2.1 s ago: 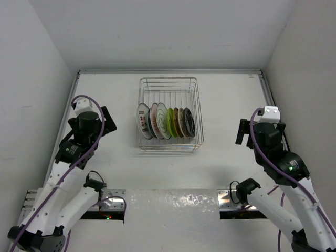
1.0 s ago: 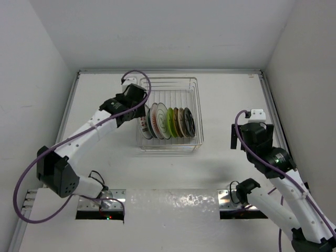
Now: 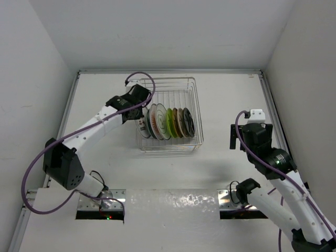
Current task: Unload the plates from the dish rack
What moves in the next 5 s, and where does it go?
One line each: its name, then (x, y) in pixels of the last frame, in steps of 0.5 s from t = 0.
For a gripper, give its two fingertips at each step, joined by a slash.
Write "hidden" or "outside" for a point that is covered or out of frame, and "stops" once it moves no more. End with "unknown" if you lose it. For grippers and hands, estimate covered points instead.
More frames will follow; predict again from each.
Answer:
white plate with red characters: (142, 120) (144, 98) (165, 94) (173, 99) (177, 101) (223, 96) (227, 102) (227, 97) stops
robot's left gripper: (133, 114)/(134, 114) (117, 91)/(118, 91) (144, 92)/(145, 92) (154, 97)/(154, 97) (160, 100)/(161, 100) (143, 107)/(160, 104) (132, 107)/(151, 107) (132, 110)/(151, 109) (142, 112)/(151, 111) (148, 114)/(152, 113) (149, 113)/(150, 113)
robot's right gripper: (235, 137)/(258, 137) (217, 130)/(238, 129) (182, 109)/(193, 108) (201, 103)/(213, 105) (194, 105)/(194, 105) (233, 105)/(233, 105) (235, 112)/(235, 113) (233, 102)/(240, 117) (222, 110)/(239, 118) (223, 127)/(242, 132) (226, 127)/(244, 133)

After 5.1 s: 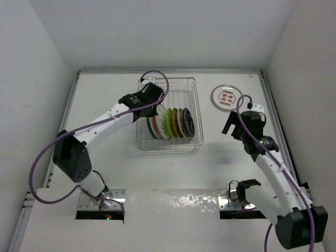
white plate with orange sunburst: (156, 121) (152, 108) (148, 94) (158, 92) (184, 99) (221, 98) (224, 98) (227, 98) (230, 98) (227, 97) (227, 97)
robot's left gripper: (149, 112)/(150, 112) (145, 99)/(146, 99) (135, 88)/(136, 88) (144, 85)/(145, 84) (154, 92)/(168, 91) (133, 99)/(154, 98) (130, 105)/(151, 106) (131, 108)/(152, 109) (136, 111)/(156, 112) (138, 111)/(157, 112) (152, 113)/(159, 113)
robot's right gripper: (226, 127)/(244, 133) (227, 127)/(245, 133) (203, 111)/(216, 114) (191, 100)/(195, 101) (191, 101)/(191, 101) (229, 103)/(230, 103) (231, 101)/(232, 103) (234, 88)/(242, 102) (229, 95)/(241, 106) (226, 93)/(242, 100) (215, 115)/(235, 116)

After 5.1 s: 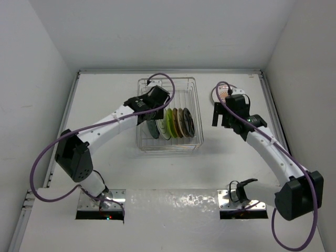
white plate with dark rings: (163, 122) (162, 118) (157, 103) (163, 102) (178, 102) (203, 98) (225, 95) (228, 97) stops
robot's left gripper: (152, 113)/(159, 114) (156, 114)/(157, 114) (148, 96)/(149, 96) (151, 98)/(152, 98) (154, 98)/(170, 99) (137, 105)/(158, 104) (131, 113)/(153, 113) (130, 116)/(151, 116) (133, 118)/(154, 119) (117, 116)/(140, 116) (107, 129)/(128, 129)
robot's right gripper: (216, 120)/(236, 121) (218, 122)/(238, 123) (210, 119)/(229, 120) (185, 109)/(191, 109) (187, 108)/(187, 108) (223, 104)/(223, 104) (230, 100)/(231, 102) (232, 92)/(240, 106) (222, 94)/(238, 101) (193, 112)/(199, 111) (184, 120)/(190, 118)

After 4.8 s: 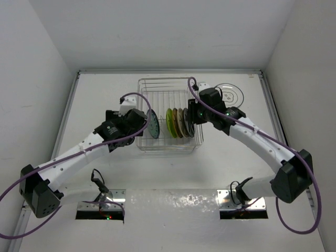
small black plate: (188, 122) (188, 122) (187, 114) (215, 96) (228, 124) (231, 135) (230, 134) (231, 135) stops
small cream plate: (183, 123) (183, 123) (183, 123) (183, 123) (183, 123) (183, 123) (183, 123) (183, 123) (182, 120) (199, 101) (224, 113)
robot's left gripper: (113, 125)/(134, 126) (105, 127)/(127, 125) stops
robot's right gripper: (187, 118)/(193, 116) (182, 122)/(187, 121) (185, 113)/(185, 113) (209, 93)/(209, 92) (229, 128)/(230, 128) (211, 120)/(225, 121) (183, 116)/(192, 116) (177, 119)/(182, 118) (177, 118)/(177, 118) (186, 96)/(186, 96) (223, 106)/(223, 106)

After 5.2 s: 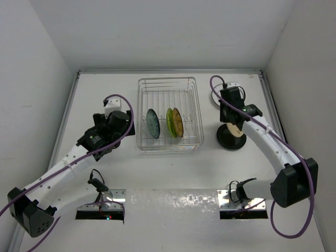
small cream plate: (233, 125) (232, 132) (231, 138) (231, 138) (231, 138) (231, 138) (231, 138) (231, 138) (231, 138) hidden hidden
yellow patterned plate with brown rim: (178, 123) (178, 123) (178, 123) (178, 123) (178, 122) (182, 114) (198, 108) (229, 118) (231, 133) (231, 138) (231, 138)
robot's right gripper: (225, 116)/(226, 116) (222, 127)/(227, 127) (195, 117)/(211, 117) (172, 117)/(179, 116) (173, 117)/(175, 117) (174, 115)/(174, 115) (197, 98)/(197, 98) (227, 117)/(227, 117) (221, 123)/(226, 123) (195, 122)/(208, 119) (165, 117)/(175, 114)

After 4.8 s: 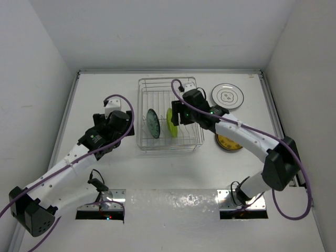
lime green plate: (172, 123) (173, 123) (173, 121) (201, 94) (229, 124) (228, 134) (230, 138) (230, 138) (230, 138) (230, 138) (233, 137)
blue-green patterned plate: (153, 124) (153, 124) (155, 123) (155, 123) (155, 123) (155, 123) (155, 123) (155, 123) (155, 123) (152, 121) (147, 117)
robot's right gripper: (173, 119)/(185, 117) (167, 118)/(169, 118) (169, 117)/(170, 117) (194, 92)/(194, 92) (223, 119)/(224, 119) (214, 127)/(231, 123) (184, 123)/(202, 120) (151, 122)/(165, 120) (149, 118)/(154, 118) (149, 115)/(150, 115) (145, 110)/(146, 110)

